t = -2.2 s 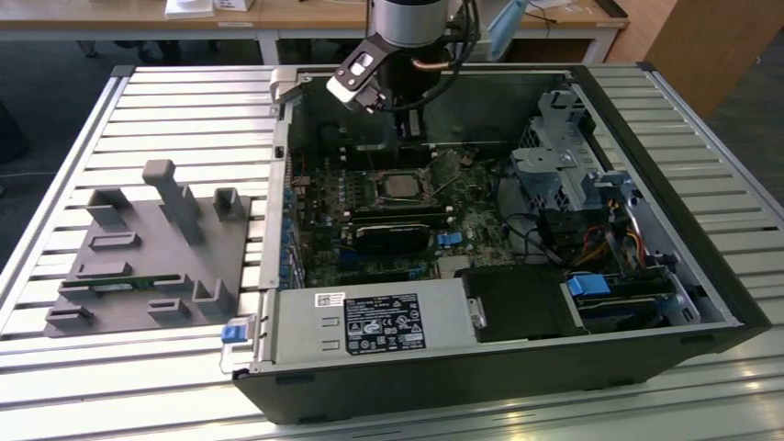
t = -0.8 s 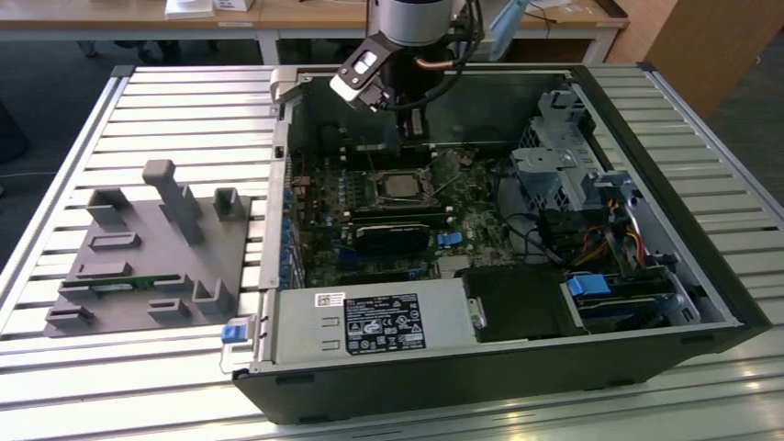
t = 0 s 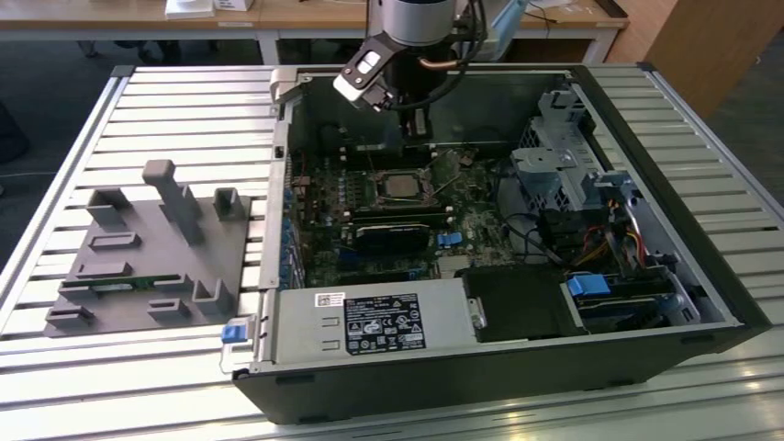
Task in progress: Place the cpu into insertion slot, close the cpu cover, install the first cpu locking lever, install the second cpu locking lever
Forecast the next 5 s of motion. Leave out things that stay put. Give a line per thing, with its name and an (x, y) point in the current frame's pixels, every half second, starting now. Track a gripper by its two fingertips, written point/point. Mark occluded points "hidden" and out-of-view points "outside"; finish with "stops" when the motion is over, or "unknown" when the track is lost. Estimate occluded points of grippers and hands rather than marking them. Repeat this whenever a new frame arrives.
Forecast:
gripper: (409, 161)/(409, 161) (410, 161)/(410, 160) (410, 159)/(410, 158) (411, 158)/(411, 158) (412, 158)/(412, 158) (414, 158)/(414, 158) (419, 158)/(419, 158) (424, 158)/(424, 157) (431, 157)/(431, 157) (437, 157)/(436, 157) (442, 157)/(442, 157)

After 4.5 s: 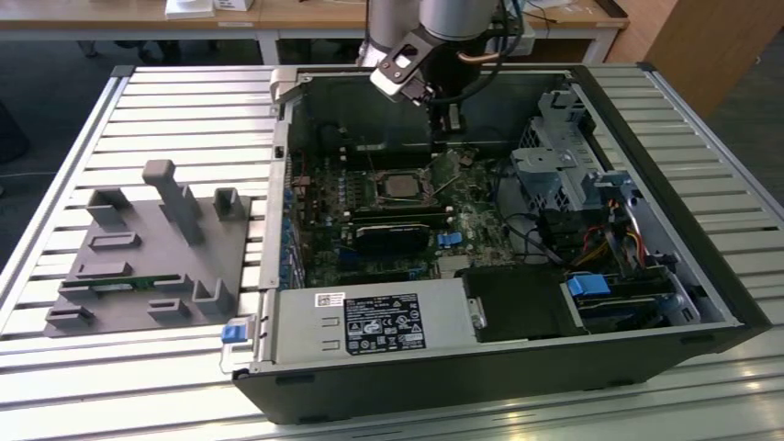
gripper: (437, 157)/(436, 157) (442, 157)/(442, 157) (447, 157)/(447, 156) (454, 156)/(454, 156) (460, 157)/(460, 157) (465, 158)/(464, 158) (467, 161)/(467, 161) (469, 164)/(469, 164) (469, 168)/(469, 167) stops

